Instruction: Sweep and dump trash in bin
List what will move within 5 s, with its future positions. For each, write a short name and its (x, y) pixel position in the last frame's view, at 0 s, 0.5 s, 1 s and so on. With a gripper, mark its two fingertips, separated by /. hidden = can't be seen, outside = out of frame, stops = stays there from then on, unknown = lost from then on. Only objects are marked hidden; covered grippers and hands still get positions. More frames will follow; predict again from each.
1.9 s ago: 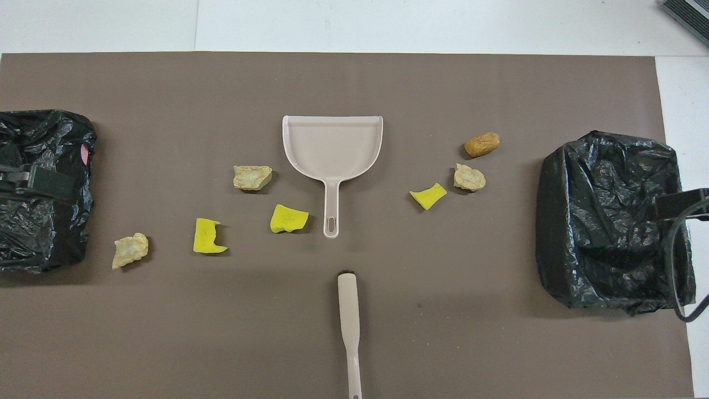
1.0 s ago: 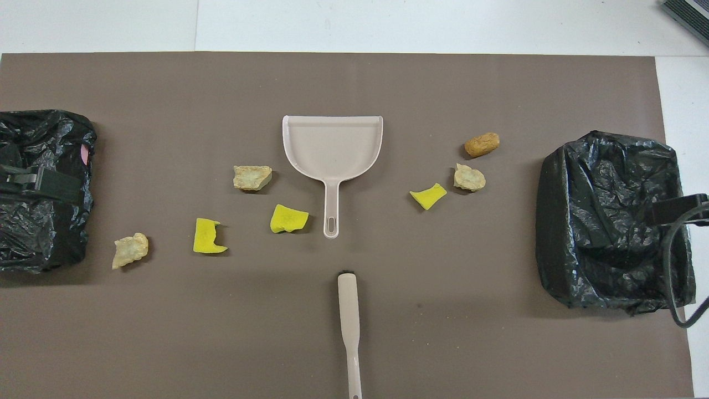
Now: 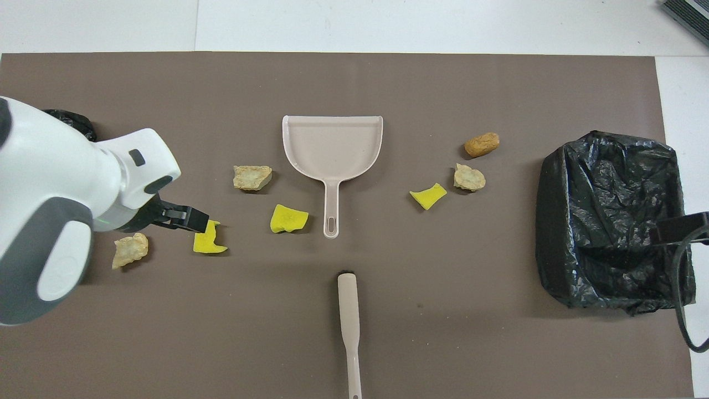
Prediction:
beige hand brush: (350, 332) (350, 332) (350, 332) (350, 332) (350, 332) (349, 333) (338, 334) (271, 316) (196, 288) (117, 271) (102, 285)
robot's left gripper: (199, 225)/(147, 216) (281, 286)/(235, 278) (356, 344)/(312, 338) (383, 364)/(342, 358) (376, 367)/(339, 363) (370, 367)/(345, 366) (347, 368)/(335, 368) (287, 350)/(274, 354) (215, 309)/(202, 315) (135, 293)/(120, 298) (113, 308)/(98, 313)
robot's right gripper: outside/(656, 236) outside/(650, 240) (669, 195)/(610, 196) (606, 173)/(551, 171) (538, 169)/(487, 162) (483, 173)/(436, 171) (420, 168)/(375, 166) (370, 187)/(328, 188) (359, 193)/(317, 196) (353, 199)/(314, 202) (344, 203)/(317, 205)

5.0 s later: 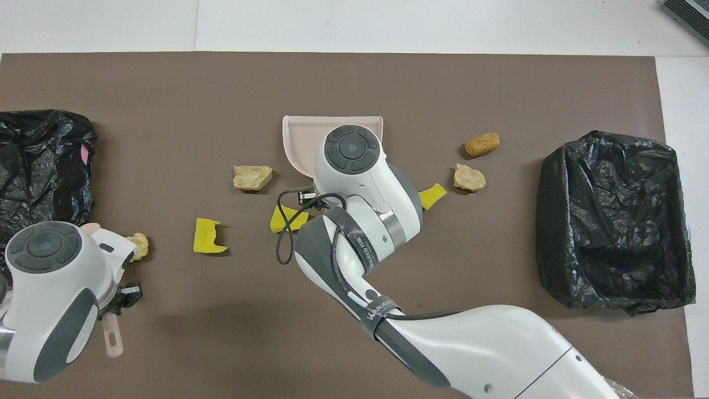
beige dustpan: (332, 155) (331, 154) (341, 149) (380, 156) (379, 192) (364, 224) (353, 241) (347, 234) stops
beige hand brush: (102, 286) (150, 272) (197, 261) (209, 249) (201, 233) (203, 230) (206, 231) (223, 234) (270, 248) (296, 248) (292, 223)
squarish beige food scrap: (253, 177) (253, 177) (253, 177) (253, 177) (253, 177) (253, 177) (253, 177) (257, 177) (291, 176) (304, 175) (304, 176)
beige and orange food scrap: (131, 249) (168, 241) (217, 234) (236, 232) (236, 233) (234, 234) (235, 234) (246, 236) (288, 249) (315, 259) (317, 254)
notched yellow sponge piece: (208, 236) (217, 237) (243, 239) (261, 242) (267, 243) (267, 243) (267, 243) (270, 244) (294, 259) (311, 265) (315, 264)
chunky yellow sponge piece: (288, 218) (288, 218) (289, 218) (294, 218) (296, 218) (296, 218) (296, 218) (294, 218) (308, 227) (332, 236) (340, 233)
robot's left gripper: (114, 309)/(99, 313) (166, 290)/(153, 294) (214, 287)/(202, 288) (226, 278)/(214, 279) (200, 255)/(188, 256) (209, 252)/(197, 253) (211, 253)/(199, 253) (227, 257)/(216, 257) (271, 273)/(260, 272) (312, 278)/(301, 277) (307, 243)/(295, 246)
robot's right gripper: (343, 203)/(318, 205) (342, 205)/(328, 206) (362, 187)/(348, 190) (440, 187)/(428, 197) (445, 209)/(440, 222) (427, 235)/(423, 249) (414, 247)/(411, 262) (406, 241)/(403, 255) stops

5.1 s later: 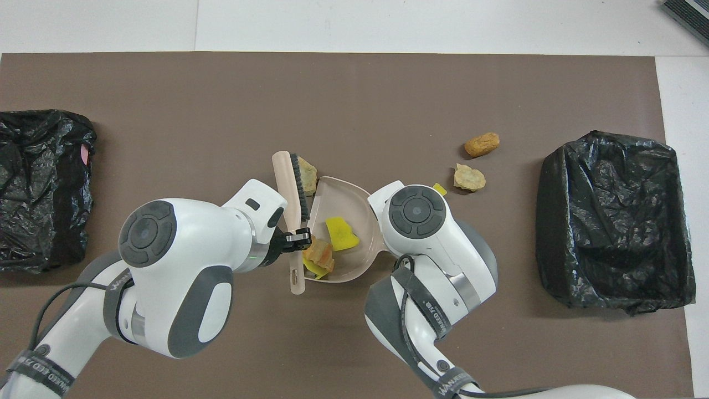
beige dustpan: (347, 233) (343, 226) (343, 226) (343, 226) (349, 221) (384, 201) (468, 181) (577, 176) (656, 191) (695, 208) (699, 203)
beige hand brush: (291, 218) (255, 214) (283, 236) (294, 245) (260, 226) (248, 236) (277, 273) (310, 314) (316, 325) stops
squarish beige food scrap: (304, 176) (304, 176) (318, 181) (345, 190) (356, 187) (398, 166) (485, 146) (592, 141) (669, 156) (702, 170) (687, 176)
beige and orange food scrap: (318, 253) (314, 237) (314, 237) (339, 237) (349, 233) (382, 215) (459, 197) (565, 191) (638, 207) (671, 222) (645, 214)
notched yellow sponge piece: (316, 264) (303, 248) (305, 248) (342, 254) (352, 251) (382, 235) (459, 218) (566, 212) (643, 228) (681, 240) (674, 234)
chunky yellow sponge piece: (341, 233) (341, 225) (341, 225) (358, 221) (368, 216) (407, 200) (493, 183) (602, 178) (665, 187) hidden (695, 211)
robot's left gripper: (302, 242)/(291, 245) (261, 238)/(250, 238) (281, 260)/(270, 256) (297, 277)/(286, 272) (255, 246)/(244, 244) (244, 256)/(232, 255) (289, 304)/(277, 304) (318, 346)/(306, 347) (324, 352)/(309, 353) (324, 314)/(281, 324) (257, 248)/(212, 259)
robot's right gripper: (406, 241)/(402, 254) (400, 248)/(394, 260) (400, 248)/(393, 261) (400, 248)/(393, 261) (401, 246)/(394, 259) (445, 240)/(434, 252) (535, 225)/(522, 237) (651, 223)/(639, 235) outside outside outside

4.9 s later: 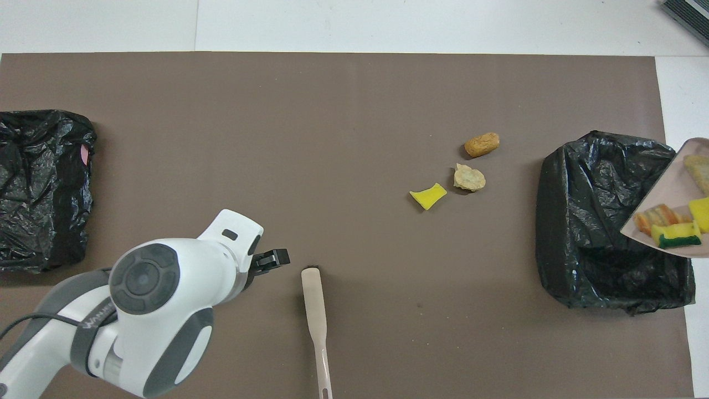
beige dustpan: (698, 204) (703, 200) (704, 201) (705, 198) (704, 190) (680, 164) (591, 146) (452, 144) (365, 153) (321, 159) (310, 161)
squarish beige food scrap: (702, 173) (636, 186) (633, 186) (633, 187) (633, 187) hidden hidden (633, 187) stops
beige and orange food scrap: (658, 218) (604, 201) (604, 201) (604, 201) (604, 201) (604, 201) (604, 201) hidden (604, 201) stops
notched yellow sponge piece: (676, 234) (668, 234) (660, 242) (652, 248) (651, 248) (651, 248) hidden (651, 248) stops
chunky yellow sponge piece: (705, 213) (665, 204) (650, 212) (653, 216) (650, 215) (649, 215) hidden (649, 215) stops
robot's left gripper: (277, 259)/(234, 273) (179, 224)/(130, 224) (87, 227)/(26, 221) (81, 212)/(18, 206) (83, 202)/(20, 195) (84, 203)/(22, 196) (87, 206)/(25, 199) (71, 205)/(7, 200) stops
robot's right gripper: outside outside outside outside outside outside (661, 200)/(643, 211) (491, 202)/(474, 208) (381, 211)/(367, 214) (333, 209)/(319, 211) (325, 212)/(309, 215)

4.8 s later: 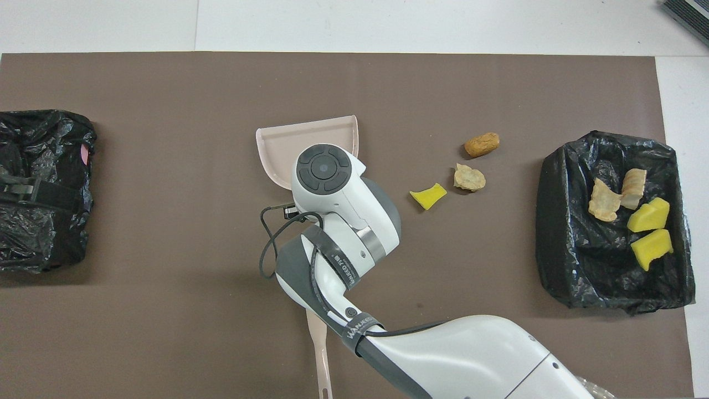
beige dustpan: (310, 161) (310, 161) (310, 162) (310, 162) (310, 162) (310, 162) (310, 162) (310, 162) (307, 159) (280, 133) (279, 122)
beige hand brush: (317, 329) (317, 329) (317, 329) (317, 329) (317, 329) (317, 329) (317, 329) (316, 329) (315, 329) (330, 325) (410, 273)
robot's left gripper: (71, 205)/(8, 200) (77, 205)/(13, 199) (99, 199)/(38, 191) (155, 173)/(99, 164) (238, 171)/(191, 161) (322, 203)/(280, 197) (332, 216)/(290, 216) (328, 219)/(312, 221) (321, 218)/(307, 220) (284, 194)/(269, 195) (250, 187)/(236, 182)
robot's right gripper: (324, 213)/(310, 215) (335, 212)/(300, 217) (351, 243)/(307, 249) (348, 328)/(301, 338) (345, 369)/(302, 377) (347, 377)/(304, 386) (343, 377)/(305, 385) (336, 376)/(309, 382) (326, 377)/(314, 379) (342, 372)/(329, 373) (413, 323)/(400, 322)

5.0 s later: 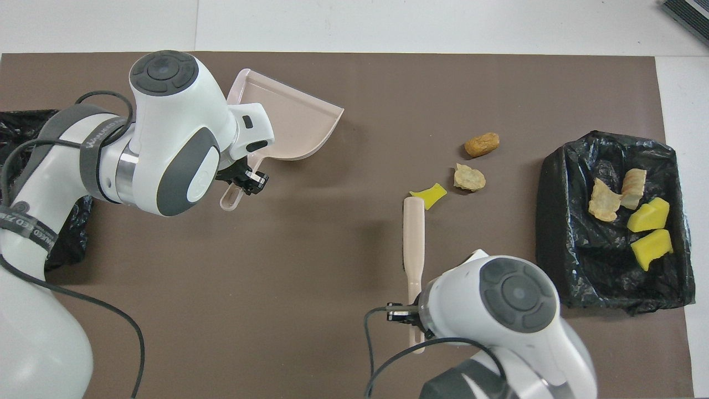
beige dustpan: (279, 122) (287, 155) (321, 201) (331, 221) (335, 225) (335, 228) (334, 228) (331, 224) (316, 204) (276, 166) (194, 163)
beige hand brush: (414, 270) (504, 219) (541, 172) (536, 169) (506, 189) (456, 213) (406, 233) (379, 237) (421, 232) (396, 271) (366, 303)
small yellow sponge wedge: (428, 196) (428, 196) (428, 196) (428, 196) (428, 196) (392, 205) (344, 217) (320, 223) (295, 204) (254, 169) (176, 163)
small beige food scrap: (469, 177) (469, 177) (469, 177) (469, 177) (467, 178) (423, 198) (374, 217) (350, 227) (329, 207) (290, 169) (211, 169)
brown oblong nugget: (482, 144) (482, 144) (482, 144) (482, 144) (462, 155) (414, 177) (360, 197) (333, 202) (312, 180) (271, 143) (199, 137)
robot's left gripper: (249, 188)/(235, 182) (233, 203)/(223, 192) (256, 237)/(249, 225) (267, 254)/(261, 240) (271, 259)/(265, 245) (269, 262)/(264, 248) (268, 264)/(263, 250) (272, 257)/(267, 243) (246, 234)/(242, 221) (200, 205)/(195, 191) (117, 182)/(114, 166)
robot's right gripper: (419, 319)/(405, 318) (517, 257)/(504, 258) (560, 206)/(547, 210) (561, 199)/(549, 203) (527, 220)/(516, 224) (474, 248)/(463, 251) (424, 269)/(413, 272) (393, 278)/(382, 279) (438, 277)/(425, 278) (411, 318)/(397, 318) (365, 359)/(351, 360)

